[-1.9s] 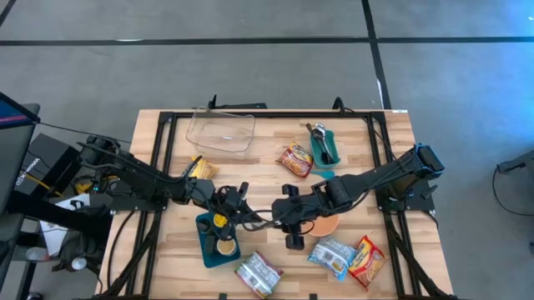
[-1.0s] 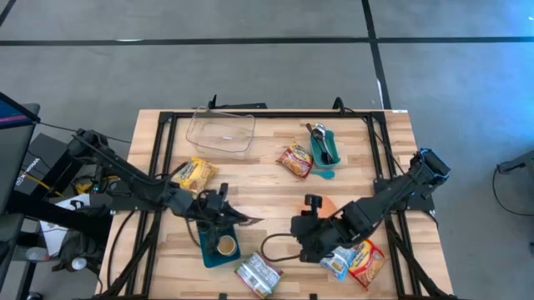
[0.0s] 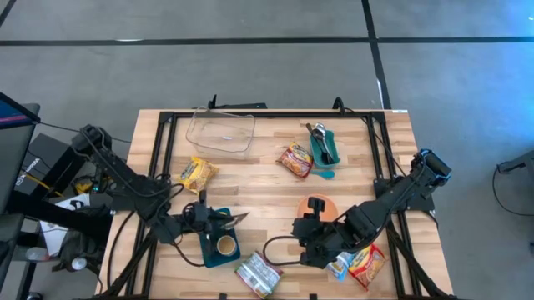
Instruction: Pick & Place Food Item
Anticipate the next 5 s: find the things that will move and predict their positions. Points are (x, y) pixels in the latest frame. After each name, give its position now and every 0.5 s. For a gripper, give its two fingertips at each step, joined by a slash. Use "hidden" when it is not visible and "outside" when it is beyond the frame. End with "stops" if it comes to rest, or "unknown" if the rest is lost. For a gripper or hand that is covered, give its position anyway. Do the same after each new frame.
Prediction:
small brown packet: (236, 220) (238, 223) (235, 229) (234, 228) (234, 229) (234, 229) (232, 230) (229, 231) (228, 232) stops
robot's left gripper: (235, 217)/(235, 217) (237, 222)/(237, 222) (234, 231)/(234, 231) (232, 227)/(232, 227) (232, 226)/(232, 226) (233, 227)/(233, 227) (229, 228)/(229, 228) (228, 229)/(228, 229) (227, 228)/(227, 228) (226, 232)/(226, 232) (226, 231)/(226, 233)

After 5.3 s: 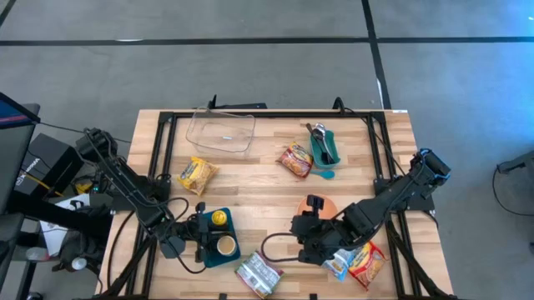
robot's left gripper: (226, 231)/(226, 234) (224, 228)/(224, 232) (226, 223)/(226, 229) (232, 213)/(233, 223) stops
robot's right gripper: (291, 229)/(292, 223) (290, 229)/(291, 222) (290, 229)/(291, 222) (300, 234)/(301, 227) (321, 251)/(323, 244) (334, 274)/(335, 267) (341, 277)/(342, 271) (335, 288)/(336, 281) (333, 296)/(334, 289) (346, 284)/(349, 278) (343, 283)/(346, 277)

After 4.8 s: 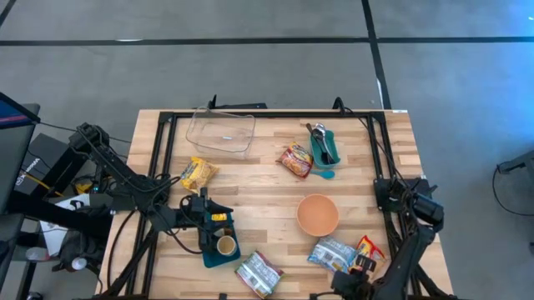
robot's right gripper: (346, 284)/(348, 277) (340, 286)/(342, 274) (339, 284)/(341, 272) (344, 290)/(347, 281) (349, 292)/(353, 285) (347, 290)/(347, 282) (341, 284)/(340, 276) (342, 284)/(342, 276) (348, 272)/(349, 265) (346, 267)/(348, 261) (347, 274)/(349, 267)

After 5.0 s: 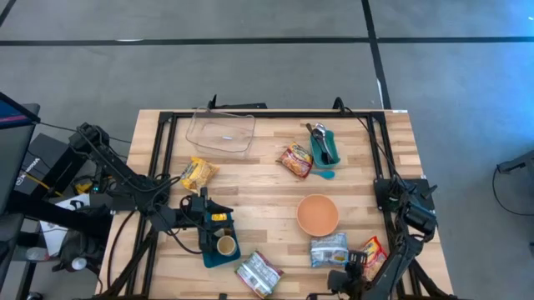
blue and silver snack bag: (330, 250) (329, 249) (328, 249) (328, 249) (328, 249) (328, 249) (328, 250) (325, 257) (320, 268) (305, 267) (290, 242)
robot's right gripper: (347, 274)/(349, 267) (347, 275)/(349, 261) (346, 275)/(348, 265) (341, 270)/(343, 261) (343, 262)/(344, 254) (343, 259)/(343, 256) (344, 259)/(344, 258) (339, 269)/(339, 269) (330, 273)/(330, 273) (311, 266)/(311, 266) (293, 242)/(293, 242)

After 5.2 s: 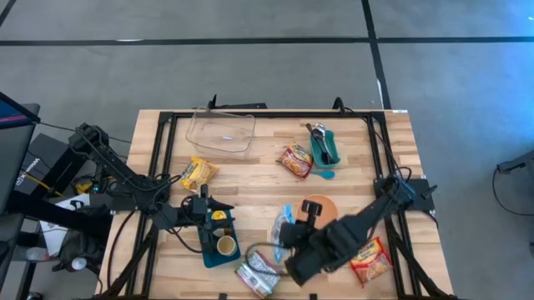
blue and silver snack bag: (284, 232) (275, 218) (266, 203) (261, 195) (261, 196) (261, 196) (259, 194) (260, 194) (260, 195) stops
robot's left gripper: (234, 208)/(235, 218) (237, 211)/(238, 222) (244, 198)/(246, 210) (250, 192)/(253, 207) (251, 194)/(254, 209) (251, 196)/(254, 210) (252, 197)/(254, 209) (252, 199)/(253, 206) stops
robot's right gripper: (289, 228)/(289, 228) (282, 201)/(282, 201) (274, 186)/(274, 186) (269, 185)/(269, 185) (267, 187)/(267, 187) (267, 188)/(267, 188) (266, 185)/(266, 185) (266, 186)/(266, 186) (267, 186)/(267, 186) (265, 187)/(268, 183) (275, 185)/(278, 180)

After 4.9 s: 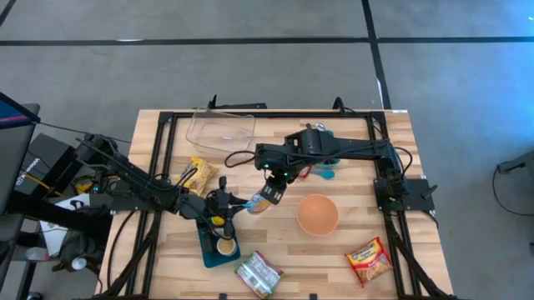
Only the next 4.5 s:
blue and silver snack bag: (261, 198) (261, 198) (262, 197) (262, 197) (262, 196) (262, 196) (262, 196) (261, 196) (261, 194) (258, 174)
robot's left gripper: (253, 203)/(253, 203) (253, 202)/(253, 203) (253, 202)/(253, 203) (253, 202)/(253, 203) (253, 202)/(253, 202) (253, 202)/(253, 202) (252, 202)/(252, 202) (252, 202)/(252, 202) (252, 201)/(252, 201) (252, 183)/(252, 183)
robot's right gripper: (272, 186)/(275, 180) (285, 183)/(287, 178) (291, 207)/(292, 202) (288, 223)/(289, 219) (276, 231)/(276, 231) (270, 235)/(270, 235) (257, 254)/(257, 254) (250, 259)/(250, 259) (264, 254)/(264, 254) (281, 242)/(281, 242)

